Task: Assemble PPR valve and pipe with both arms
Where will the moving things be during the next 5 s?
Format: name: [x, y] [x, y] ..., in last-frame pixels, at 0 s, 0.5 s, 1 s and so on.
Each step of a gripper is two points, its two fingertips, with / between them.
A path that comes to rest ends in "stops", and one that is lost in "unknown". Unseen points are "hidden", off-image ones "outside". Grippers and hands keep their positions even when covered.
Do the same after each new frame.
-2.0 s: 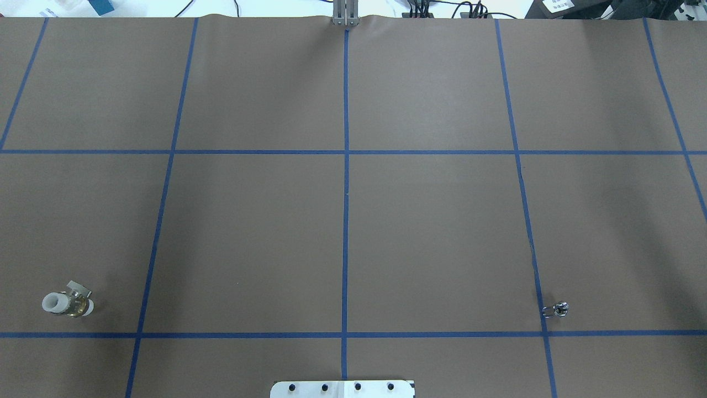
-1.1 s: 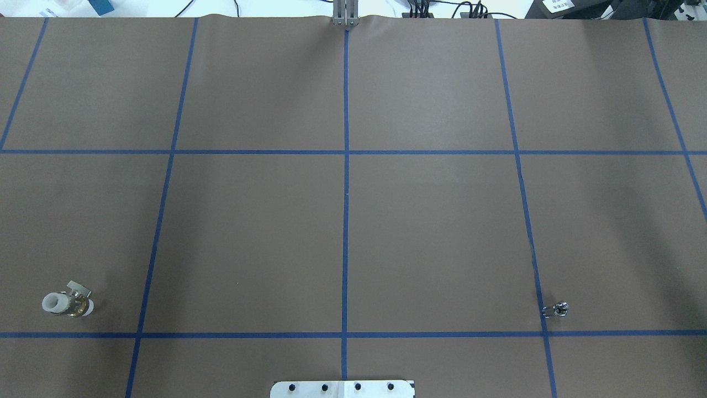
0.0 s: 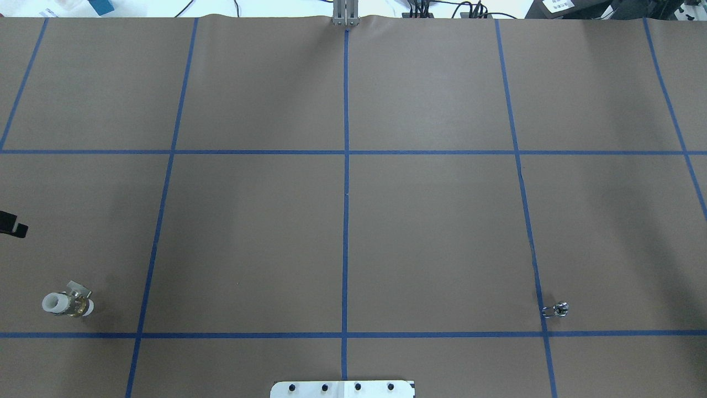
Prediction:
white and brass PPR valve: [69, 302] [69, 302] [69, 302] [69, 302] [69, 302] [82, 295] [132, 268] [220, 215] [290, 178] [340, 159] [350, 158]
robot's left gripper: outside/[23, 232] [29, 262]/[73, 265] [30, 288]/[75, 292] [30, 297]/[72, 301] [40, 302]/[72, 305] [54, 300]/[73, 302] [109, 267]/[126, 268] [207, 210]/[225, 211] [298, 161]/[315, 162] [337, 151]/[353, 152] [339, 155]/[356, 156]

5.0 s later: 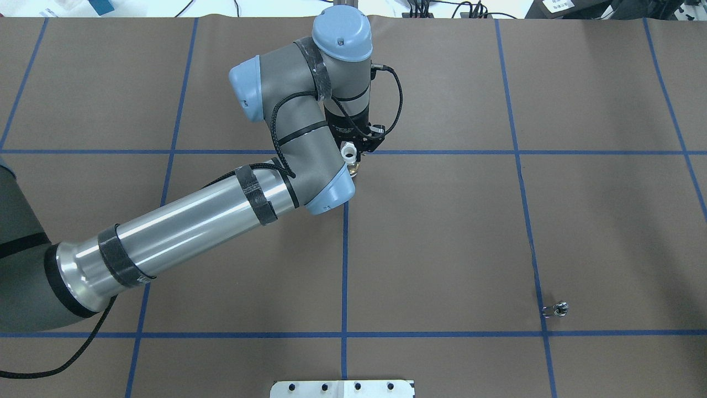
robot's left gripper: [339, 155]/[356, 156] [337, 156]/[353, 158] [329, 154]/[359, 157] [312, 150]/[357, 152] [244, 165]/[293, 167] [200, 159]/[250, 162] [191, 159]/[240, 163] [188, 158]/[238, 162] [184, 158]/[233, 162] stops
robot's right gripper: outside outside outside outside [704, 196]/outside [618, 204]/[658, 208] [566, 253]/[608, 256] [545, 295]/[587, 296] [535, 304]/[577, 306] [533, 306]/[571, 309] [544, 307]/[557, 308]

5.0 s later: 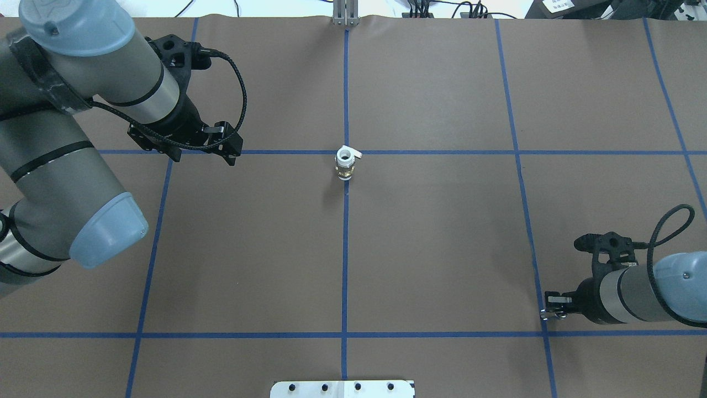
small chrome pipe fitting: [555, 311] [537, 286] [457, 210] [409, 169] [353, 127] [349, 125] [346, 134] stops
robot's left gripper: [181, 156]/[231, 159] [179, 154]/[229, 158] [136, 146]/[184, 156] [108, 144]/[155, 157] stops
robot's right gripper: [544, 307]/[557, 308] [535, 288]/[547, 290] [442, 199]/[455, 203] [372, 142]/[385, 146] [346, 124]/[358, 128] [343, 123]/[355, 127] [339, 135]/[351, 139] stops

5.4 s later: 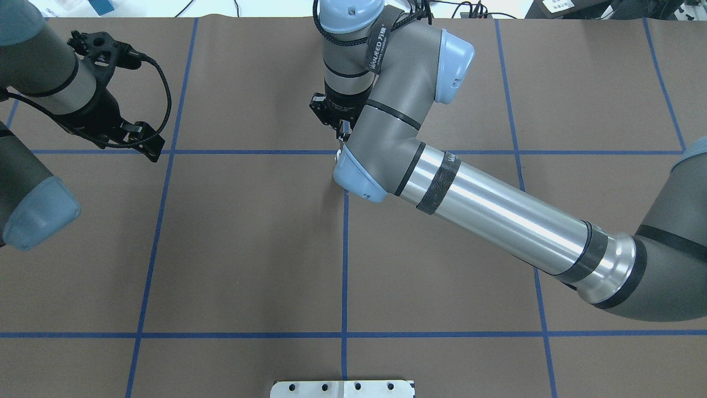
robot's left gripper: [107, 143]/[155, 156] [108, 143]/[155, 156] [109, 143]/[156, 155] [111, 144]/[158, 156] [111, 144]/[158, 156] [111, 144]/[158, 157] [110, 143]/[158, 155] [92, 132]/[141, 144] [28, 128]/[74, 146] outside/[6, 140] outside
robot's right gripper: [338, 137]/[350, 141] [338, 138]/[350, 141] [338, 139]/[350, 143] [336, 142]/[348, 146] [336, 143]/[348, 146] [327, 138]/[358, 147] [326, 136]/[360, 147] [384, 139]/[427, 152] [514, 163]/[560, 167] [650, 163]/[694, 158] outside

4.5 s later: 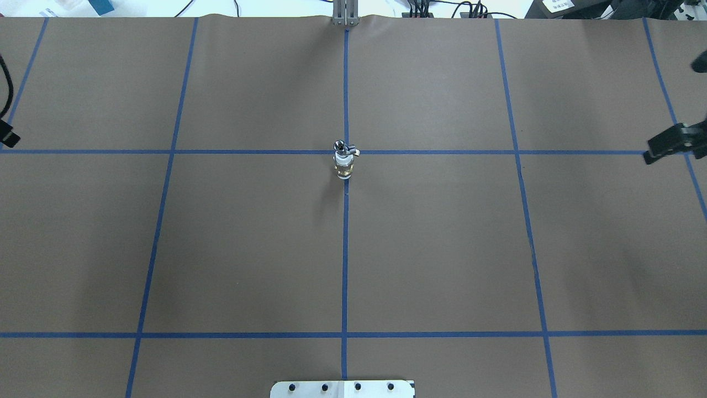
robot's left gripper: outside/[13, 141] outside outside outside outside outside outside outside outside outside outside
robot's right gripper: [639, 163]/[683, 158] outside outside outside outside outside outside outside stops

